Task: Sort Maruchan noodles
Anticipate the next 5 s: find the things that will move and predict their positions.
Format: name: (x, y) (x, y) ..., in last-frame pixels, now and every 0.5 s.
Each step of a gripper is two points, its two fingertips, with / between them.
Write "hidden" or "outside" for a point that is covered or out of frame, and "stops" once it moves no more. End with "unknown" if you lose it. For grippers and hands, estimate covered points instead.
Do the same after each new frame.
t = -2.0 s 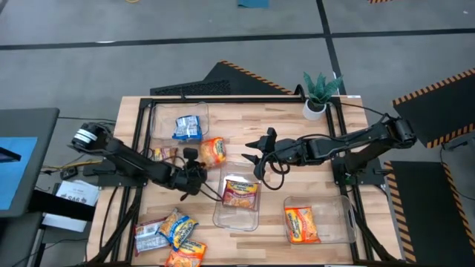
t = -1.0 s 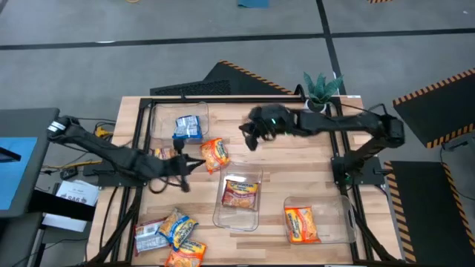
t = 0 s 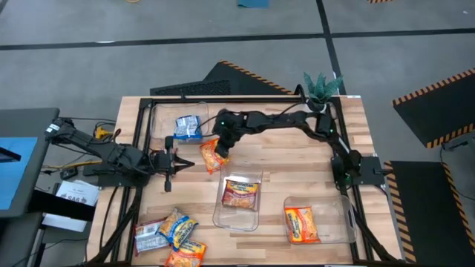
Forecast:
orange noodle packet: (215, 155) (222, 151) (222, 151) (223, 151) (232, 150) (243, 148) (258, 151) (274, 154) (284, 164) stops
robot's right gripper: (214, 152)/(214, 152) (223, 145)/(223, 145) (227, 143)/(227, 143) (219, 151)/(219, 151) (232, 149)/(232, 149) (244, 147)/(244, 147) (258, 145)/(258, 145) (271, 154)/(271, 154) (279, 162)/(279, 162) (279, 160)/(281, 158) (285, 154)/(295, 149)

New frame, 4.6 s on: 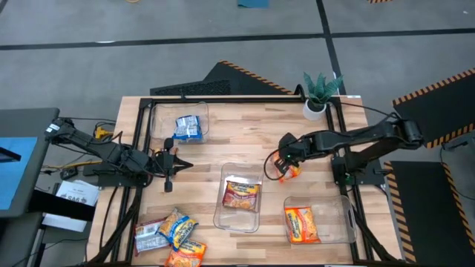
orange noodle packet: (286, 165) (285, 165) (286, 167) (286, 170) (287, 153) (293, 169) (300, 194) (307, 218) stops
robot's right gripper: (281, 158)/(284, 156) (284, 152)/(294, 147) (282, 155)/(293, 152) (287, 152)/(287, 152) (285, 140)/(285, 140) (294, 146)/(294, 146) (307, 176)/(307, 176) (307, 206)/(307, 205) (299, 197)/(299, 195) (269, 151)/(270, 150) (268, 144)/(271, 140)

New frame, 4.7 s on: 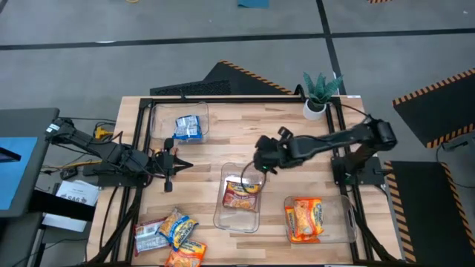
dark red noodle packet: (163, 159) (163, 159) (163, 159) (163, 159) (163, 159) (162, 156) (166, 161) (172, 167) (174, 166) (177, 164) (182, 163)
robot's left gripper: (193, 165)/(193, 165) (192, 166)/(192, 166) (190, 159)/(191, 164) (169, 159)/(174, 166) (166, 159)/(171, 166) (164, 160)/(168, 166) (167, 172)/(167, 172) (173, 174)/(173, 174) (174, 173)/(174, 173) (175, 171)/(175, 171) (177, 166)/(177, 166)
robot's right gripper: (264, 147)/(265, 145) (270, 145)/(275, 140) (257, 148)/(261, 142) (254, 148)/(259, 142) stops

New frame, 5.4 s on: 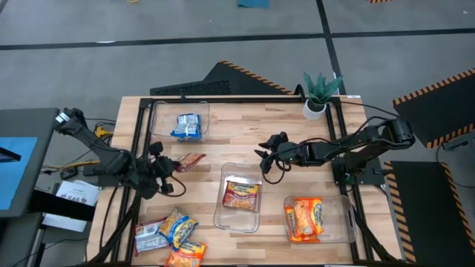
dark red noodle packet: (188, 162) (189, 158) (190, 156) (190, 156) (192, 151) (204, 170) (216, 188) (225, 194) (235, 200) (237, 207) (237, 207)
robot's left gripper: (182, 164)/(182, 164) (183, 160)/(183, 160) (184, 159)/(184, 159) (184, 159)/(184, 159) (184, 155)/(184, 155) (197, 167)/(197, 167) (197, 195)/(197, 195) (217, 202)/(217, 202) (229, 195)/(228, 198) (211, 181)/(206, 193) (193, 175)/(189, 186)

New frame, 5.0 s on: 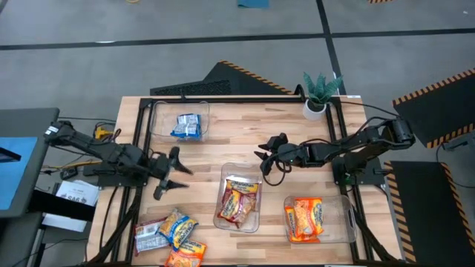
blue and yellow noodle packet: (177, 228) (177, 228) (177, 228) (178, 229) (179, 224) (182, 215) (188, 211) (188, 211) (189, 209) (196, 205) (195, 193)
robot's left gripper: (193, 175)/(189, 186) (175, 219)/(168, 229) (170, 224)/(166, 235) (167, 227)/(163, 237) (169, 216)/(167, 222) (174, 208)/(174, 208) (182, 192)/(182, 192) (184, 210)/(180, 220) (187, 209)/(179, 218) (191, 203)/(185, 209) (189, 200)/(189, 200)

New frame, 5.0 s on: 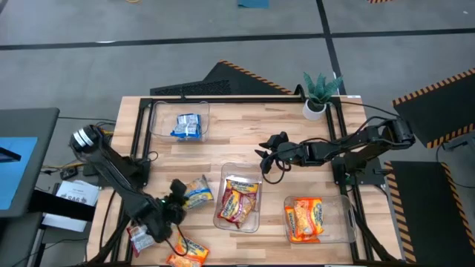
blue and yellow noodle packet: (195, 193) (192, 153) (190, 119) (189, 111) (190, 119) (192, 119) stops
robot's left gripper: (189, 200)/(189, 200) (184, 155)/(184, 155) (194, 126)/(194, 126) (186, 115)/(186, 115) (185, 114)/(186, 117) (197, 123)/(198, 131) (195, 143)/(193, 152) (195, 150)/(193, 159) (185, 192)/(178, 200) (173, 224)/(167, 234) (158, 220)/(154, 230)
robot's right gripper: (254, 150)/(259, 145) (254, 150)/(258, 144) (254, 150)/(258, 144) (255, 151)/(259, 145) (255, 151)/(259, 145) (255, 151)/(259, 145) (253, 148)/(257, 142) (249, 128)/(254, 122) (249, 132)/(254, 125) stops

